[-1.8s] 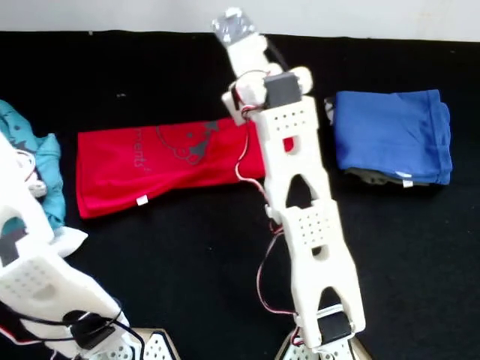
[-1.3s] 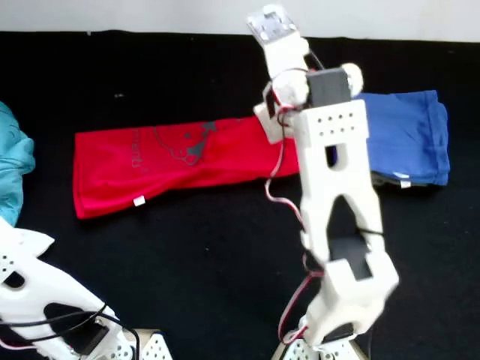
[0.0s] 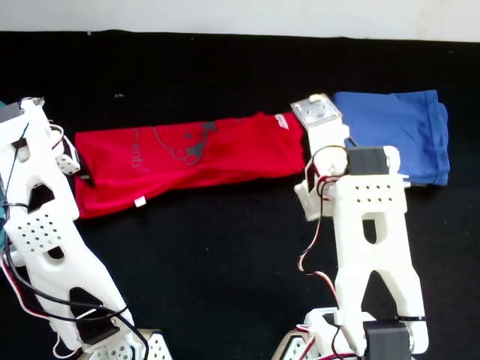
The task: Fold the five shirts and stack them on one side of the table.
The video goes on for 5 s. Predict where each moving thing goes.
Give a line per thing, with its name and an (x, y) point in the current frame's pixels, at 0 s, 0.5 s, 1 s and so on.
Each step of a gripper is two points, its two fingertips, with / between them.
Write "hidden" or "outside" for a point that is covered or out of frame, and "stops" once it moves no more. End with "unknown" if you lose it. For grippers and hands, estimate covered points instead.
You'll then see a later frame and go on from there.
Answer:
red shirt: (185, 161) (175, 158) (184, 154) (219, 148) (232, 142) (233, 145) (235, 147) stops
left gripper: (94, 187)/(73, 180) (75, 171)/(65, 168) (106, 152)/(101, 152) (206, 135)/(200, 136) (265, 140)/(260, 138) (268, 138)/(261, 137) (263, 158)/(254, 154) (231, 142)/(217, 138) (184, 143)/(171, 141) (156, 177)/(145, 175) (145, 191)/(135, 189)
right gripper: (317, 210)/(327, 209) (325, 232)/(335, 231) (328, 252)/(337, 251) (324, 265)/(333, 265) (324, 265)/(333, 265) (324, 265)/(333, 265) (324, 265)/(333, 265) (324, 265)/(333, 265) (324, 265)/(333, 265) (324, 265)/(333, 265) (309, 228)/(324, 227)

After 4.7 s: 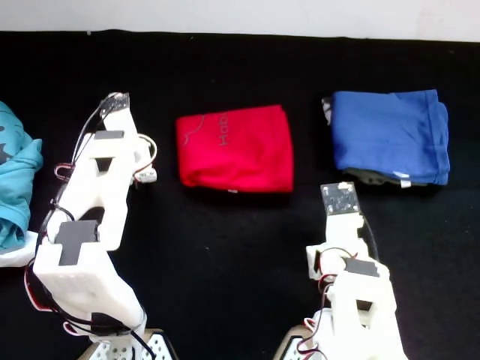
red shirt: (235, 150) (235, 150) (235, 150) (242, 151) (251, 152) (295, 145) (362, 130) (394, 128) (402, 134) (406, 138) (408, 139)
right gripper: (324, 265)/(333, 265) (300, 204)/(317, 201) (275, 142)/(301, 138) (266, 148)/(288, 143) (280, 151)/(291, 149) (323, 145)/(331, 144) (387, 133)/(394, 134) (417, 130)/(424, 133) (425, 135)/(432, 138) (429, 123)/(446, 129) (414, 125)/(435, 133)

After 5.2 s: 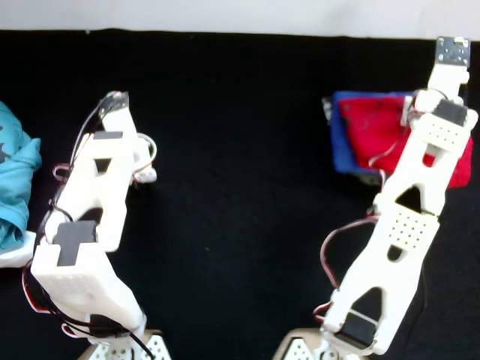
turquoise shirt: (14, 174) (14, 174) (14, 174) (14, 174) (14, 174) (14, 174) (14, 174) (20, 162) (117, 147) (150, 155) (159, 165)
left gripper: (145, 191)/(135, 189) (145, 191)/(135, 189) (145, 191)/(135, 189) (145, 190)/(135, 188) (114, 179)/(100, 179) outside outside (41, 121)/(35, 123) (163, 124)/(157, 124) (129, 146)/(117, 148) (71, 166)/(53, 169)
right gripper: (407, 129)/(427, 136) (402, 115)/(424, 121) (394, 105)/(416, 110) (340, 172)/(360, 172) (309, 243)/(323, 239) (305, 262)/(318, 258) (303, 263)/(315, 259) (303, 263)/(315, 259) (303, 263)/(315, 259) (297, 261)/(310, 256) (268, 257)/(282, 249)

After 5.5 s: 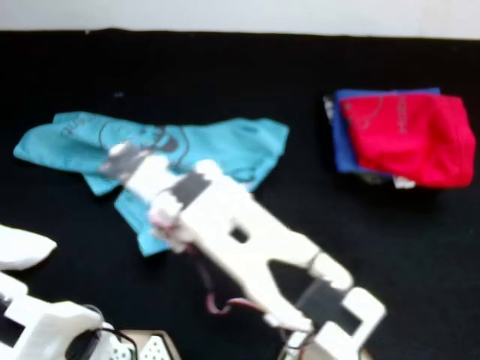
turquoise shirt: (159, 165) (159, 165) (159, 165) (174, 165) (191, 168) (201, 173) (201, 173) (201, 173) (219, 161) (232, 153) (232, 189)
left gripper: outside outside outside outside (101, 197)/(80, 198) (157, 229)/(130, 215) (187, 249)/(166, 237) (178, 244)/(171, 240) (149, 200)/(144, 200) (72, 153)/(74, 156) (19, 159)/(33, 163)
right gripper: (180, 251)/(193, 236) (149, 257)/(158, 239) (154, 232)/(160, 226) (228, 183)/(234, 179) (314, 140)/(320, 137) (323, 141)/(330, 138) (323, 141)/(330, 138) (323, 143)/(330, 140) (334, 124)/(343, 120) (369, 97)/(384, 86) (415, 129)/(435, 106)

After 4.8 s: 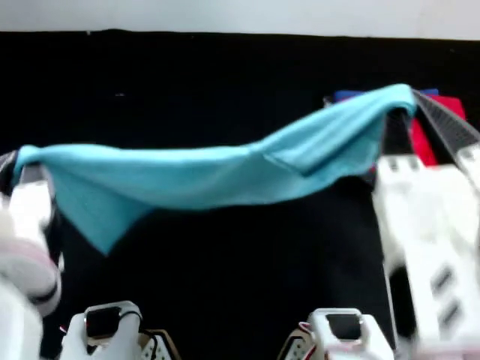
turquoise shirt: (215, 168) (256, 215) (267, 218) (255, 224) (237, 183) (219, 142) (222, 155) (223, 172) (228, 183) (228, 189) (228, 191)
left gripper: (17, 160)/(30, 162) (24, 157)/(37, 165) (27, 175)/(40, 186) (27, 185)/(38, 198) (56, 136)/(59, 145) (85, 87)/(81, 92) (107, 96)/(102, 99) (118, 124)/(113, 126) (116, 171)/(110, 169) (117, 198)/(111, 195) (118, 210)/(113, 206)
right gripper: (397, 110)/(413, 92) (440, 156)/(466, 125) (458, 187)/(478, 166) (444, 205)/(457, 191) (392, 116)/(403, 105) (339, 27)/(348, 19) (321, 52)/(329, 47) (304, 97)/(312, 94) (313, 145)/(320, 142) (316, 187)/(323, 184) (317, 220)/(324, 217)

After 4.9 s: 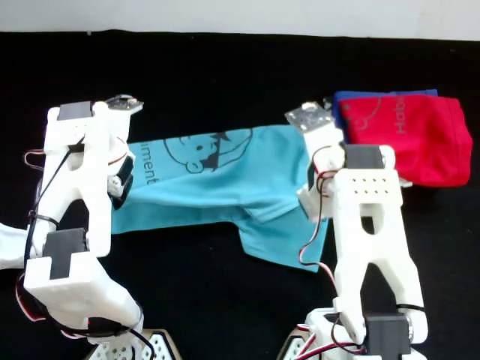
turquoise shirt: (228, 191) (228, 191) (226, 191) (222, 189) (211, 185) (201, 181) (197, 179) stops
left gripper: (118, 209)/(113, 205) (119, 214)/(114, 210) (125, 220)/(107, 211) (113, 182)/(97, 177) (110, 161)/(101, 159) (94, 151)/(86, 150) (75, 157)/(63, 152) (73, 177)/(62, 171) (72, 187)/(63, 184) (67, 183)/(59, 182) (76, 194)/(68, 192)
right gripper: (317, 217)/(324, 214) (318, 232)/(325, 229) (316, 239)/(329, 236) (308, 217)/(324, 213) (299, 176)/(308, 173) (290, 156)/(298, 154) (286, 147)/(298, 144) (282, 142)/(299, 139) (262, 169)/(280, 164) (235, 213)/(251, 204) (230, 218)/(246, 209)

